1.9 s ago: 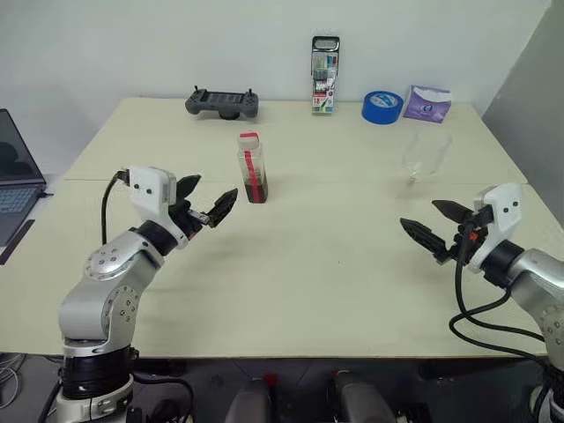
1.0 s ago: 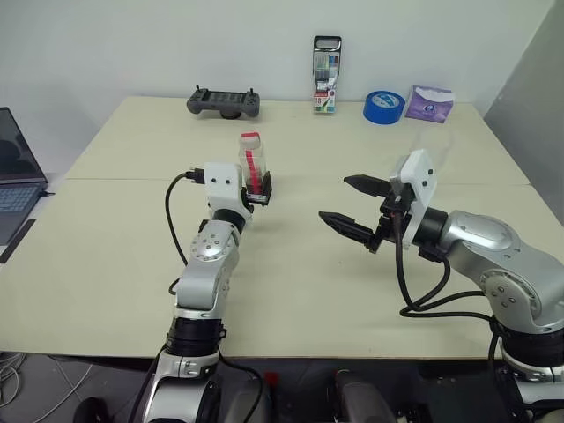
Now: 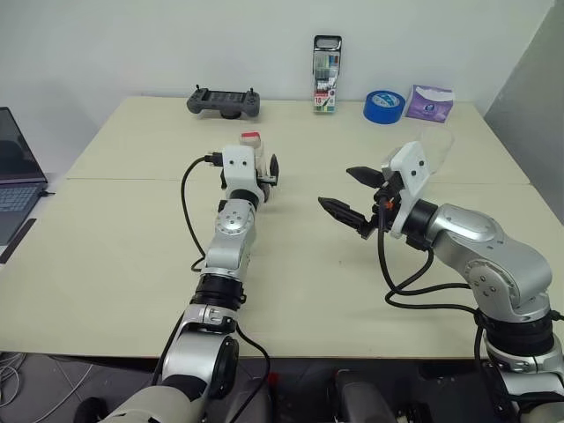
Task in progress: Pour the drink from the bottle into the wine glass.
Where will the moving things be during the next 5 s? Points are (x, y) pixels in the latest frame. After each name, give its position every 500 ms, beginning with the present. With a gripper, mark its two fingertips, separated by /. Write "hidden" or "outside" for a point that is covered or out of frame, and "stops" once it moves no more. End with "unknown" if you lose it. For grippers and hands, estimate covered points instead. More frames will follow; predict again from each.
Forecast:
clear drink bottle with red stripe: (255, 168) (255, 168) (256, 169) (268, 179) (306, 216) (314, 219) (321, 222) (331, 229) (338, 226) (338, 219) (339, 217)
white bottle cap with red stripe: (250, 139) (250, 139) (251, 140) (264, 149) (308, 183) (317, 186) (324, 189) (336, 194) (345, 190) (345, 184) (348, 181)
left gripper: (234, 153)/(274, 154) (235, 147)/(277, 147) (238, 147)/(274, 148) (253, 155)/(280, 160) (298, 185)/(324, 206) (305, 187)/(331, 211) (312, 190)/(338, 215) (325, 195)/(352, 222) (332, 191)/(360, 218) (329, 186)/(356, 210) (331, 184)/(358, 208)
right gripper: (318, 197)/(345, 170) (318, 199)/(346, 172) (320, 201)/(348, 173) (328, 199)/(357, 168) (310, 193)/(339, 161) (303, 194)/(336, 168) (302, 196)/(334, 174) (319, 205)/(338, 181) (328, 198)/(349, 173) (323, 182)/(357, 158) (324, 182)/(359, 161)

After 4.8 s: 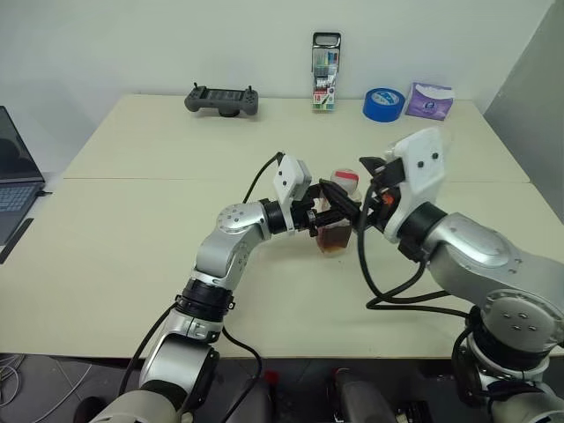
white bottle cap with red stripe: (345, 180) (353, 183) (361, 186) (355, 183) (348, 179) (349, 179) (358, 186) (360, 188) (350, 181) (346, 177) (351, 178)
left gripper: (327, 183)/(354, 206) (336, 185)/(364, 210) (345, 187)/(375, 214) (341, 184)/(369, 210) (334, 180)/(363, 203) (333, 180)/(362, 203) (342, 187)/(371, 213) (346, 189)/(374, 217) (337, 183)/(366, 209) stops
right gripper: (319, 180)/(359, 159) (333, 186)/(360, 166) (346, 193)/(362, 173) (333, 191)/(360, 171) (318, 185)/(360, 168) (323, 178)/(357, 167) (336, 189)/(354, 173) (333, 206)/(350, 175) (318, 197)/(351, 167) (316, 178)/(356, 157) (322, 170)/(361, 151)

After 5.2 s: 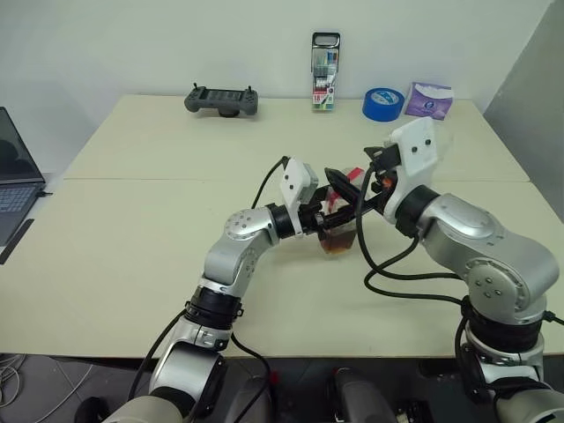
clear drink bottle with red stripe: (344, 214) (338, 213) (335, 211) (334, 210) (333, 209) (332, 208) (333, 208) (337, 203) (311, 189) (268, 167) (228, 160)
white bottle cap with red stripe: (353, 179) (349, 177) (347, 175) (346, 174) (345, 173) (344, 171) (365, 154) (472, 237) hidden hidden (511, 264)
left gripper: (337, 183)/(367, 205) (334, 182)/(363, 203) (331, 181)/(360, 202) (330, 180)/(358, 201) (329, 180)/(357, 200) (328, 178)/(355, 199) (329, 179)/(359, 198) (332, 173)/(364, 192) (304, 161)/(335, 175) (257, 143)/(286, 149) (211, 136)/(240, 137)
right gripper: (325, 168)/(364, 149) (340, 177)/(379, 155) (348, 188)/(385, 162) (332, 173)/(369, 156) (319, 165)/(354, 155) (324, 164)/(348, 156) (344, 154)/(362, 139) (458, 235)/(478, 227) (431, 234)/(457, 222) (340, 197)/(370, 173) (285, 183)/(316, 156)

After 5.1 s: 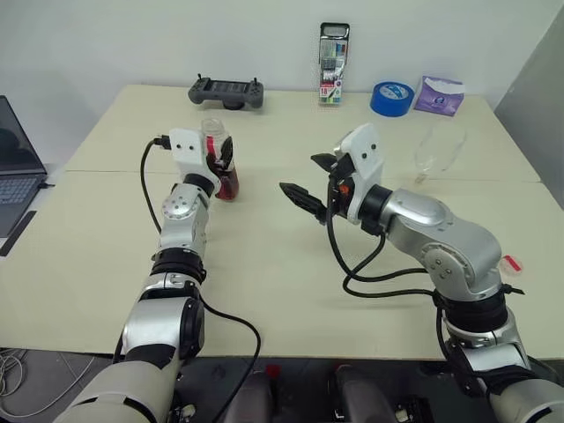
clear drink bottle with red stripe: (220, 160) (211, 173) (211, 173) (211, 173) (222, 171) (210, 174) stops
white bottle cap with red stripe: (511, 264) (503, 260) (503, 260) (503, 260) hidden (500, 259) stops
clear wine glass: (433, 161) (421, 163) (421, 163) (421, 163) (432, 165) (420, 164) (420, 164) (420, 164) (374, 152) (324, 179) (315, 191)
left gripper: (202, 137)/(231, 137) (189, 153)/(230, 153) (183, 171)/(224, 174) (194, 201)/(236, 203) (282, 219)/(312, 239) (320, 192)/(349, 213) (308, 184)/(338, 204) (298, 182)/(330, 199) (254, 193)/(280, 216) (219, 205)/(239, 230) (188, 190)/(202, 221)
right gripper: (279, 183)/(310, 157) (279, 183)/(309, 157) (285, 180)/(316, 154) (292, 176)/(323, 151) (370, 193)/(405, 182) (401, 184)/(442, 182) (392, 174)/(432, 170) (405, 173)/(415, 170) (352, 163)/(361, 161) (308, 192)/(317, 190) (300, 202)/(309, 199)

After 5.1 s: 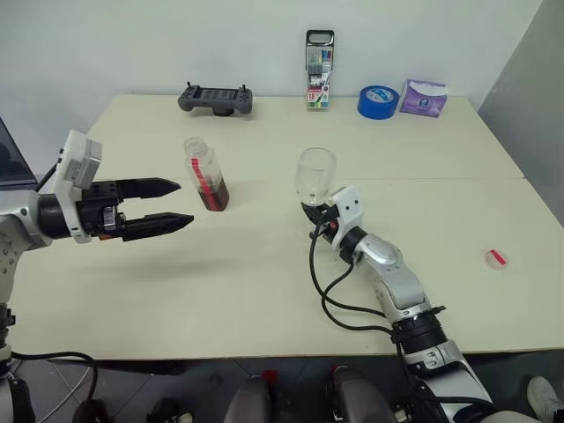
clear drink bottle with red stripe: (206, 174) (206, 174) (207, 174) (212, 173) (212, 173) (212, 173) (212, 172) (243, 127) (273, 102) (288, 109) (304, 115)
white bottle cap with red stripe: (496, 258) (496, 258) (497, 259) (501, 262) (501, 262) (501, 262) (501, 262) (511, 266) hidden hidden hidden
clear wine glass: (315, 192) (317, 196) (319, 197) (324, 197) (324, 197) (324, 197) (324, 197) (333, 198) (336, 198) (333, 197) (330, 196)
left gripper: (182, 186)/(195, 218) (187, 197)/(198, 229) (191, 200)/(208, 226) (178, 204)/(211, 213) (178, 163)/(216, 171) (193, 158)/(232, 164) (194, 154)/(226, 157) (231, 108)/(260, 113) (267, 87)/(294, 89) (289, 101)/(310, 95) (310, 115)/(325, 101)
right gripper: (300, 203)/(309, 200) (301, 207)/(315, 200) (301, 219)/(330, 194) (336, 225)/(360, 194) (313, 146)/(342, 106) (308, 147)/(338, 109) (309, 150)/(340, 111) (368, 187)/(402, 152) (402, 212)/(438, 180) (394, 214)/(431, 182) (385, 217)/(424, 184)

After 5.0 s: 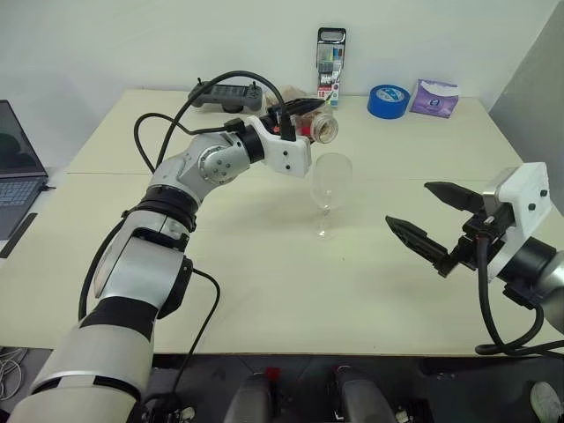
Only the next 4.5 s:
clear drink bottle with red stripe: (304, 115) (306, 115) (305, 108) (301, 108) (296, 109) (271, 117) (240, 127) (227, 157) (225, 161) (224, 166)
left gripper: (310, 115)/(325, 101) (314, 119)/(330, 106) (315, 114)/(330, 99) (311, 114)/(327, 100) (308, 115)/(323, 101) (273, 115)/(293, 107) (230, 114)/(255, 114) (211, 145)/(239, 148) (210, 159)/(239, 166) (208, 173)/(240, 183)
right gripper: (385, 217)/(424, 184) (386, 212)/(426, 182) (384, 211)/(424, 180) (382, 213)/(421, 181) (381, 213)/(420, 182) (358, 196)/(396, 162) (329, 175)/(366, 138) (311, 177)/(346, 143) (339, 178)/(372, 147) (366, 179)/(398, 152)

